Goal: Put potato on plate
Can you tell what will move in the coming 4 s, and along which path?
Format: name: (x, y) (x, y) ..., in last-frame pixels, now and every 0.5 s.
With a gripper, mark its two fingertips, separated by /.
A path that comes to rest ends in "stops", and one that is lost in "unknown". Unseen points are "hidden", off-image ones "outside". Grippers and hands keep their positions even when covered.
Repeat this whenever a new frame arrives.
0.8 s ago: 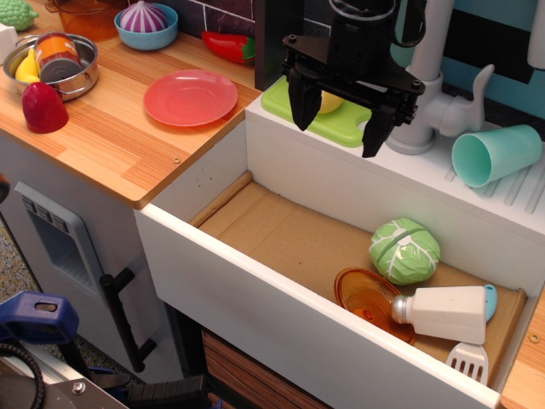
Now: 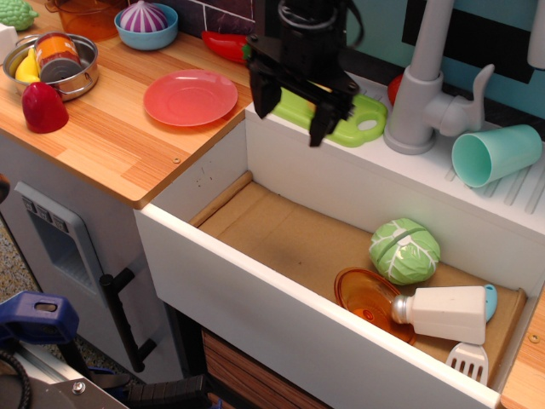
yellow potato: hidden hidden (326, 95) (323, 94) (315, 94) (269, 71) (194, 47) (215, 58) (210, 69)
black robot gripper: (261, 118)/(313, 146) (272, 94)/(317, 124) (282, 70)/(320, 101) (303, 89)/(337, 114) (300, 94)/(331, 115) (255, 76)/(285, 97) (183, 49)/(213, 73) (202, 60)/(232, 81) (192, 56)/(225, 80)

